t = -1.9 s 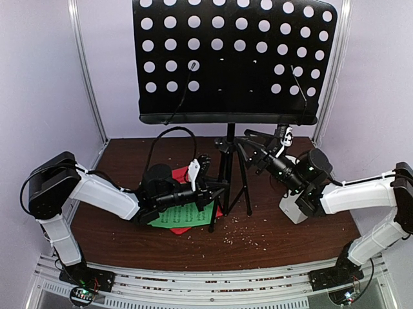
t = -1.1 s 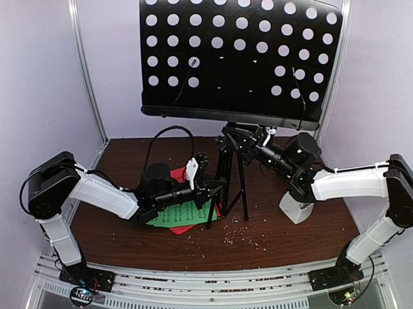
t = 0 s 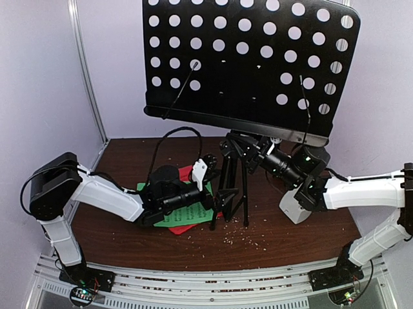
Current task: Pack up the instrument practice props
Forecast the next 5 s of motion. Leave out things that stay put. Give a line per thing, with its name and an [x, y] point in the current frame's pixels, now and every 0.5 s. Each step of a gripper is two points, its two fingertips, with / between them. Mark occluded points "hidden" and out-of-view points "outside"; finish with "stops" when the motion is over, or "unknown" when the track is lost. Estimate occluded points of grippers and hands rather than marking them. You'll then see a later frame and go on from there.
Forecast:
black perforated music stand: [245, 85] [254, 83] [264, 82] [263, 84] [255, 87] [254, 86] [258, 86] [262, 85] [268, 84] [273, 82] [257, 114]
left gripper: [237, 191]/[225, 173] [250, 187]/[237, 169] [257, 179]/[242, 163] [255, 178]/[242, 165] [252, 180]/[239, 168] [251, 179]/[239, 168] [252, 182]/[239, 171] [253, 194]/[240, 183] [250, 190]/[239, 183] [239, 191]/[230, 182] [220, 209]/[212, 198]
right gripper: [227, 136]/[237, 131] [234, 130]/[244, 127] [241, 127]/[250, 123] [241, 130]/[250, 126] [237, 139]/[247, 133] [237, 135]/[246, 131] [240, 132]/[249, 128] [242, 131]/[252, 127] [246, 127]/[255, 123] [247, 109]/[257, 107] [237, 135]/[246, 130]

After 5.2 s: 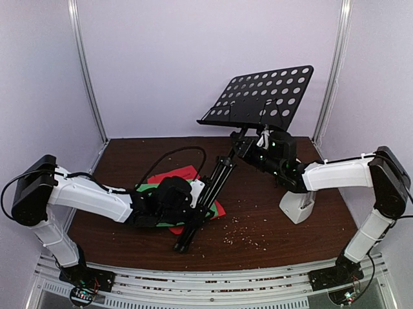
black perforated music stand: [252, 124] [242, 143] [235, 153] [224, 157] [222, 155] [225, 149] [218, 145] [231, 160] [239, 173] [227, 172] [216, 172]
left gripper: [214, 215]/[206, 203] [205, 225]/[197, 213] [201, 229]/[193, 218] [194, 231]/[186, 220] [188, 231]/[180, 220] [185, 230]/[176, 219] [181, 229]/[173, 218] [188, 230]/[179, 220] [191, 234]/[182, 224] [184, 236]/[174, 225] [175, 236]/[166, 225]
right gripper: [234, 143]/[242, 138] [227, 159]/[234, 152] [229, 166]/[234, 159] [234, 169]/[239, 163] [242, 165]/[247, 159] [252, 158]/[255, 150] [264, 150]/[264, 140] [295, 131]/[296, 118] [307, 133]/[309, 119] [305, 140]/[306, 128] [304, 142]/[306, 129]

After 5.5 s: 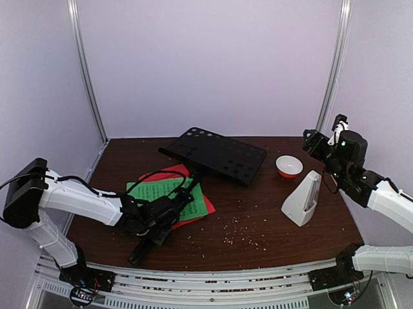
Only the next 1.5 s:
left gripper: [167, 236]/[158, 225] [190, 208]/[179, 199] [159, 177]/[153, 169] [106, 145]/[106, 138]
right gripper: [303, 143]/[305, 131] [304, 142]/[306, 130] [317, 151]/[321, 137] [335, 164]/[343, 149]

